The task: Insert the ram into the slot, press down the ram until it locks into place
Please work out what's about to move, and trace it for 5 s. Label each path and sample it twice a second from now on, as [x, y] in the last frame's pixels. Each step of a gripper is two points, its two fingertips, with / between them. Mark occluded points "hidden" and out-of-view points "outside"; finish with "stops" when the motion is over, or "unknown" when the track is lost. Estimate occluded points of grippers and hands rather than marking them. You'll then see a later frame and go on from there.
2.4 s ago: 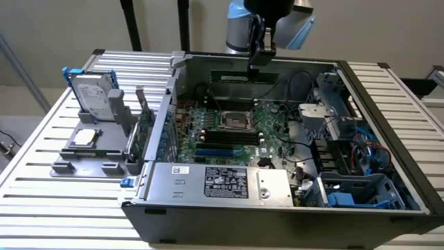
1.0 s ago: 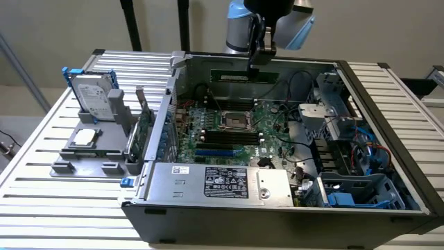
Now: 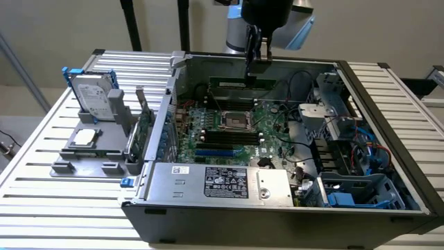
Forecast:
green RAM stick: [242, 83] [241, 87] [240, 90] [239, 93] [238, 96] [238, 99] [237, 103] [237, 106] [236, 109] [236, 112] [235, 115]
gripper: [249, 82]/[249, 83] [247, 85]/[247, 86] [246, 89]/[246, 89] [245, 92]/[245, 93] [245, 95]/[245, 96] [244, 98]/[244, 99] [243, 101]/[243, 102] [243, 105]/[243, 105] [243, 108]/[243, 109] [242, 111]/[242, 112] [242, 114]/[242, 115]

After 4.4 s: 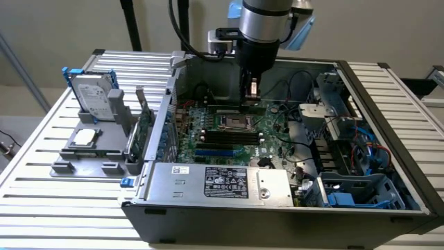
green RAM stick: [236, 111] [235, 114] [235, 117] [235, 120] [234, 123] [234, 125] [233, 127] [233, 129] [232, 132] stops
gripper: [242, 110]/[242, 111] [242, 113]/[242, 114] [241, 117]/[241, 117] [241, 119]/[241, 120] [241, 122]/[241, 123] [241, 124]/[241, 125] [240, 127]/[240, 128] [239, 129]/[239, 130] stops

